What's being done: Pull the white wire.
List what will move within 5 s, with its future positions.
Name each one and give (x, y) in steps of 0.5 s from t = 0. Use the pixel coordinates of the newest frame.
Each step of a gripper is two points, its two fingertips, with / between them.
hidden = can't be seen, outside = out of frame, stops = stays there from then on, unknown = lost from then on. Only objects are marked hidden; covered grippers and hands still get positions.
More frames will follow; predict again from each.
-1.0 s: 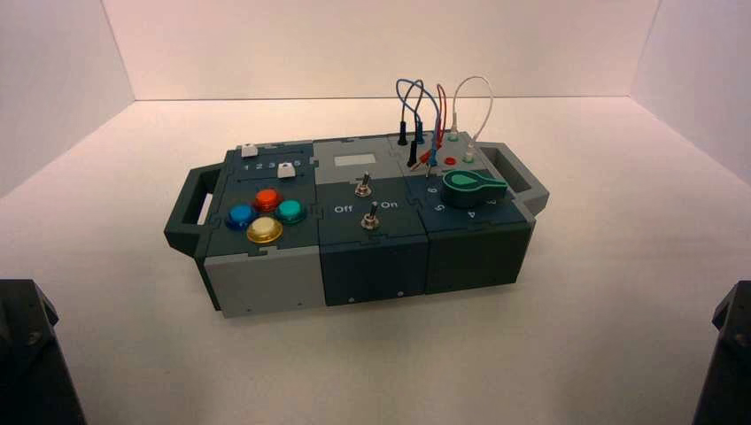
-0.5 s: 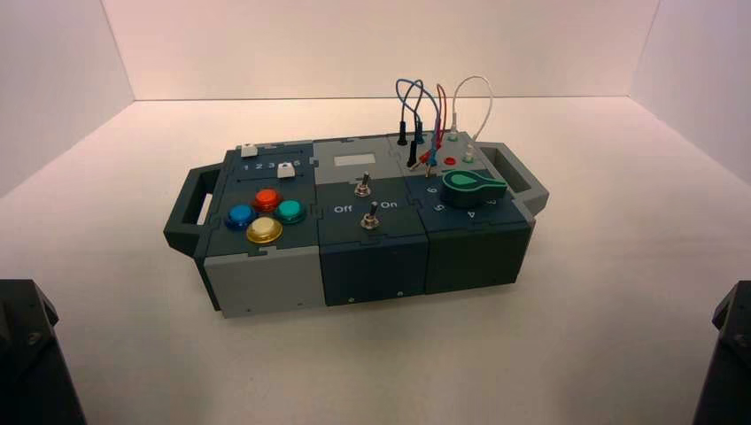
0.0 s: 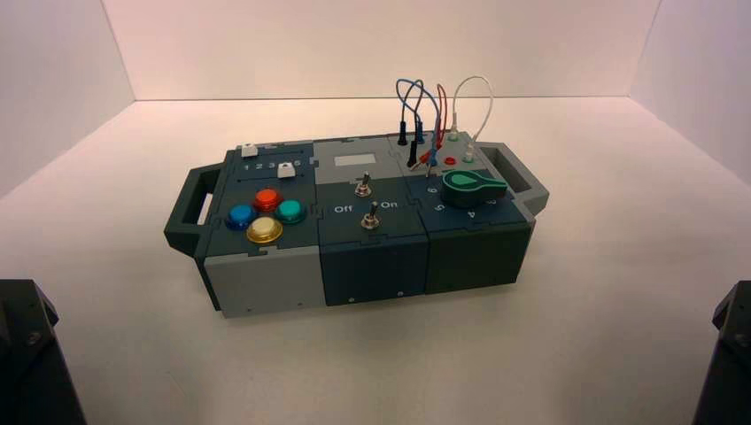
robot's left gripper: outside outside outside (295, 32)/(295, 32) (327, 67)/(327, 67) (340, 76)/(340, 76) (336, 81)/(336, 81) stops
robot's right gripper: outside outside outside (598, 72)/(602, 73) (494, 89)/(572, 102) (453, 140)/(520, 143) (439, 135)/(494, 138) (440, 138)/(494, 141) (446, 147)/(496, 149) (466, 151)/(480, 152) (487, 98)/(500, 101)

